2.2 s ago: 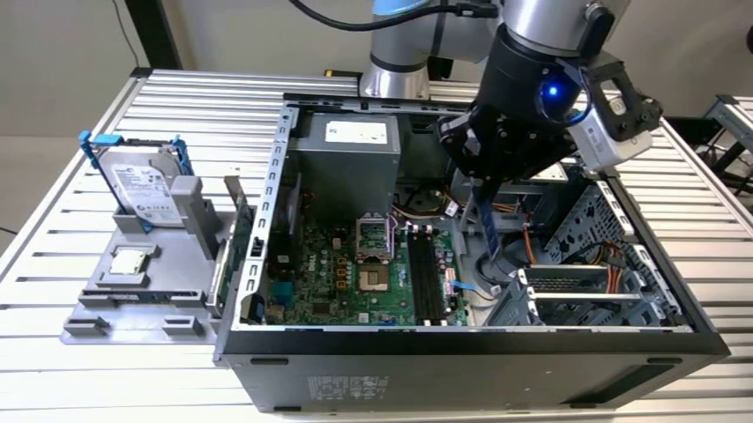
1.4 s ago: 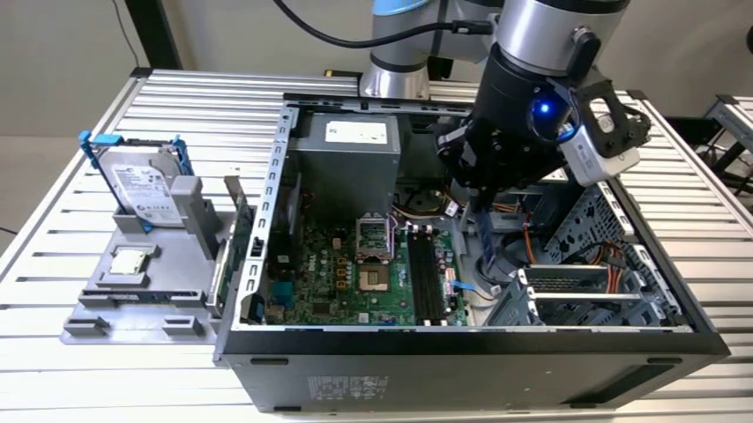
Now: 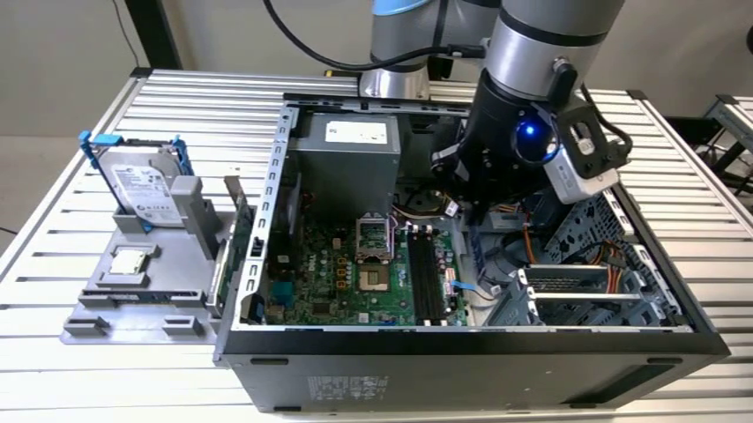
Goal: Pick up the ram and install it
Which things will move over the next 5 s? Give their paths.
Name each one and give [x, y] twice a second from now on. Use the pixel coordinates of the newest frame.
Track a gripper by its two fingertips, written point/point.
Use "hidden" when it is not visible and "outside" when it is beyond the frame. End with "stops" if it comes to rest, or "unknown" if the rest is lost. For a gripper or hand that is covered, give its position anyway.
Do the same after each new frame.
blue RAM stick: [475, 241] [473, 243] [469, 246] [465, 248] [461, 250] [458, 254] [456, 256] [454, 257] [451, 260] [449, 264] [447, 266]
gripper: [472, 219]/[472, 219] [470, 221]/[470, 221] [466, 222]/[466, 222] [463, 224]/[463, 224] [460, 228]/[460, 228] [457, 232]/[457, 232] [455, 236]/[455, 236] [452, 237]/[452, 237] [448, 241]/[448, 241] [446, 245]/[446, 245] [445, 249]/[445, 249]

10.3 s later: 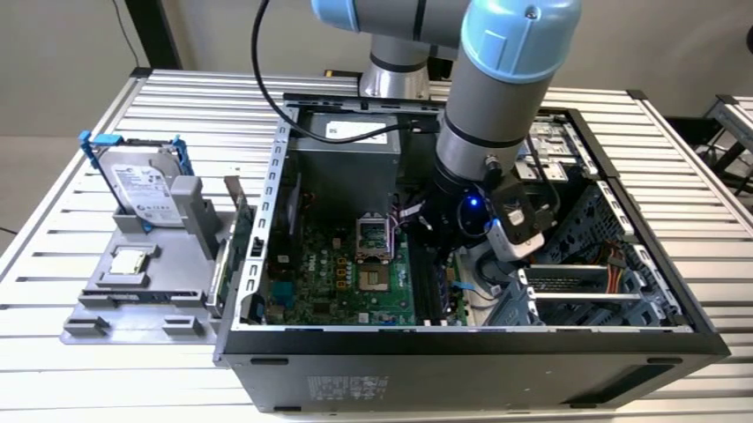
gripper: [438, 259]/[438, 259] [438, 259]/[438, 259] [437, 262]/[437, 262] [437, 262]/[437, 262] [470, 258]/[407, 256] [470, 256]/[407, 254] [475, 247]/[409, 244] [465, 244]/[420, 243] [441, 248]/[441, 248] stops

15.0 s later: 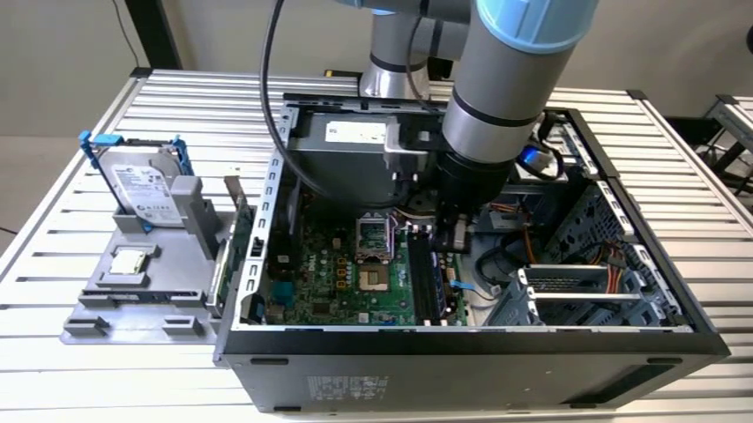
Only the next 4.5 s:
gripper: [437, 248]/[437, 248] [437, 248]/[437, 248] [437, 249]/[437, 249] [437, 251]/[437, 251] [436, 258]/[436, 258] [435, 262]/[435, 262] [434, 265]/[434, 265] [437, 257]/[437, 257] [439, 251]/[439, 251] [441, 245]/[441, 245]

